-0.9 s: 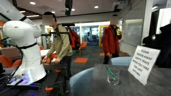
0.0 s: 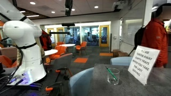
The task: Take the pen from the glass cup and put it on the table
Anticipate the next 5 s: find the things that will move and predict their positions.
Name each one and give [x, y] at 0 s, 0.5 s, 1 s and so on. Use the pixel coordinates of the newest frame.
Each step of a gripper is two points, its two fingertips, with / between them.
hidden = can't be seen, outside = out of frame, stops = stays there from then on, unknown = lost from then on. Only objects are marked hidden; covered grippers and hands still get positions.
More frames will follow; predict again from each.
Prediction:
gripper: [68, 16]/[69, 16] [73, 17]/[74, 17] [81, 21]/[81, 21] [89, 29]/[88, 28] [106, 45]/[102, 43] [113, 58]/[107, 54] [112, 60]/[107, 55] [112, 62]/[108, 58] [110, 67]/[108, 65] [113, 72]/[111, 69] [114, 75]/[111, 72]

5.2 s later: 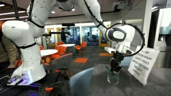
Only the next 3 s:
green pen: [111, 73] [111, 73] [111, 68] [113, 63] [118, 66] [117, 85] hidden
gripper: [113, 75]/[111, 73] [111, 75]/[111, 74] [111, 71]/[111, 70] [109, 60]/[109, 60] [117, 68]/[116, 67] [116, 87]/[116, 86] [113, 94]/[113, 92]

